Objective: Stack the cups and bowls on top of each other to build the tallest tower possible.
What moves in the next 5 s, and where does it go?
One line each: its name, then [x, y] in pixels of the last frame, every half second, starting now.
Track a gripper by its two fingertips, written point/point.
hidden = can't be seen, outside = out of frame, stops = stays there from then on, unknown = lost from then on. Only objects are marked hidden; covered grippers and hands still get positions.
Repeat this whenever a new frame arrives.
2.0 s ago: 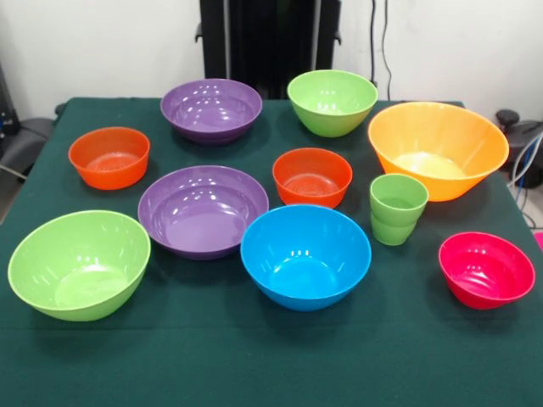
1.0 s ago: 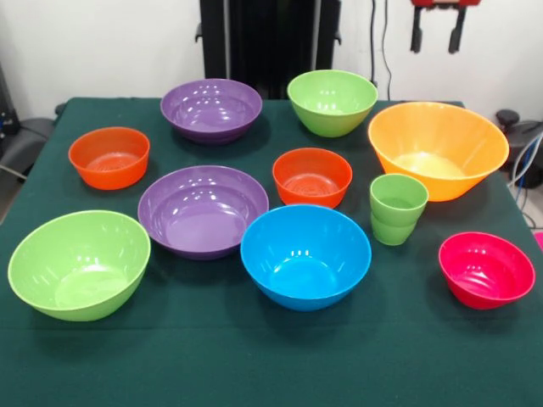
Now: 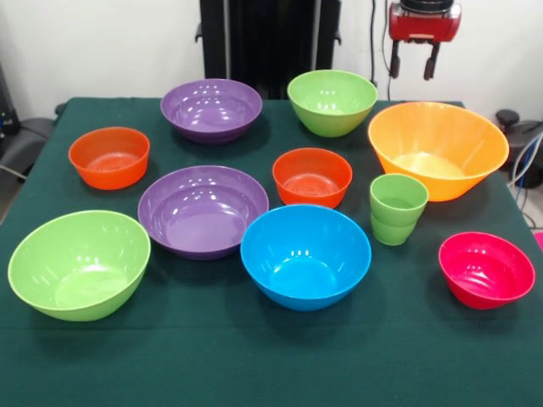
gripper: [427, 79]/[401, 78] [427, 79]/[401, 78] [438, 82]/[412, 82] [460, 86]/[434, 87] [476, 94]/[449, 95] [499, 106]/[472, 108] [513, 110]/[487, 112] [505, 117]/[479, 118] [503, 99]/[475, 100] [514, 72]/[486, 73] [525, 74]/[496, 75]

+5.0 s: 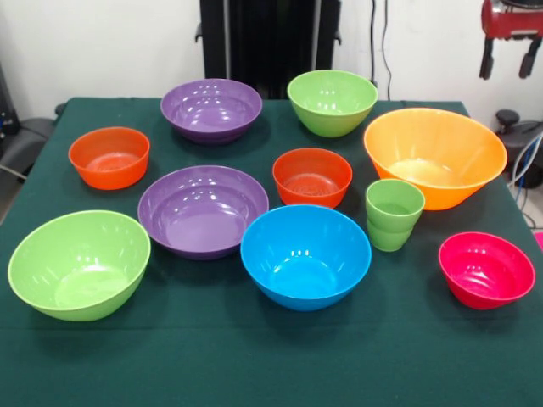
gripper: [525, 78]/[495, 79] [507, 96]/[477, 96] [490, 108]/[460, 108] [485, 128]/[456, 127] [495, 134]/[466, 134] [508, 125]/[478, 125] [512, 124]/[481, 124] [514, 132]/[483, 132] [508, 147]/[480, 147] [502, 152]/[475, 152] [498, 155]/[471, 155]

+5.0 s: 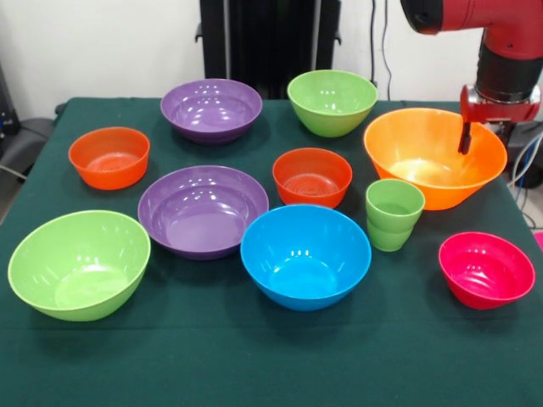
large orange bowl: [435, 157] [428, 158] [411, 155] [406, 153] [423, 139] [437, 104] [457, 80] [480, 80] [505, 96] [535, 100] [541, 98]
green cup: [393, 214] [391, 215] [378, 211] stops
gripper: [499, 155]/[471, 154] [483, 158]/[469, 158] [475, 155]/[471, 154] [471, 147]/[469, 146] [488, 120]/[488, 120] [502, 89]/[502, 89] [525, 63]/[525, 63] outside outside outside outside

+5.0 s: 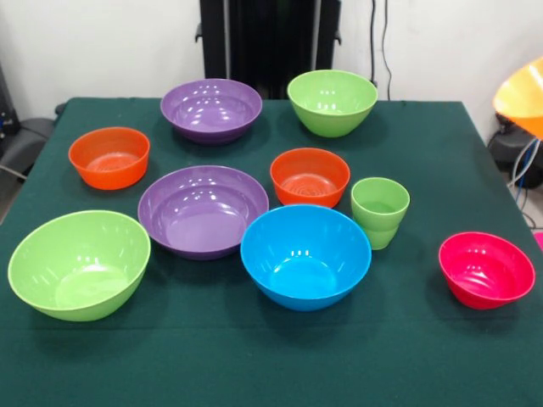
large orange bowl: [541, 98] [541, 112] [541, 140] [540, 151] [540, 153] [541, 143] [541, 148] [541, 170] [541, 172] [537, 148] [495, 134]

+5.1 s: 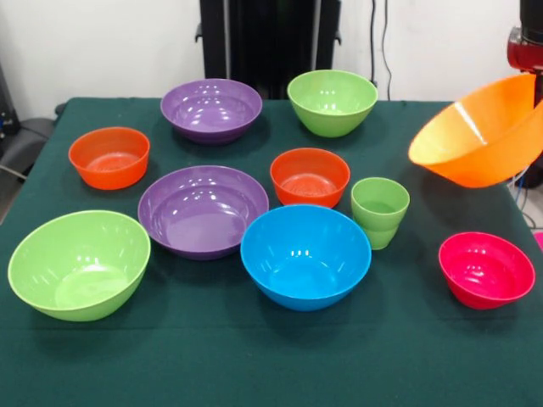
large orange bowl: [484, 132] [515, 114] [541, 100] hidden hidden hidden hidden hidden hidden hidden [541, 53]

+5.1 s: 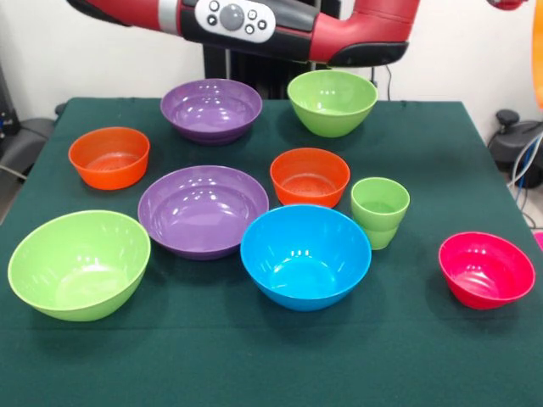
large orange bowl: [541, 53] [541, 61] [541, 67] [541, 81] [541, 106] [541, 111] [541, 112] [541, 118] [538, 126] [530, 131] [522, 134]
gripper: outside outside outside outside outside outside outside outside outside outside [522, 79]/[522, 79]

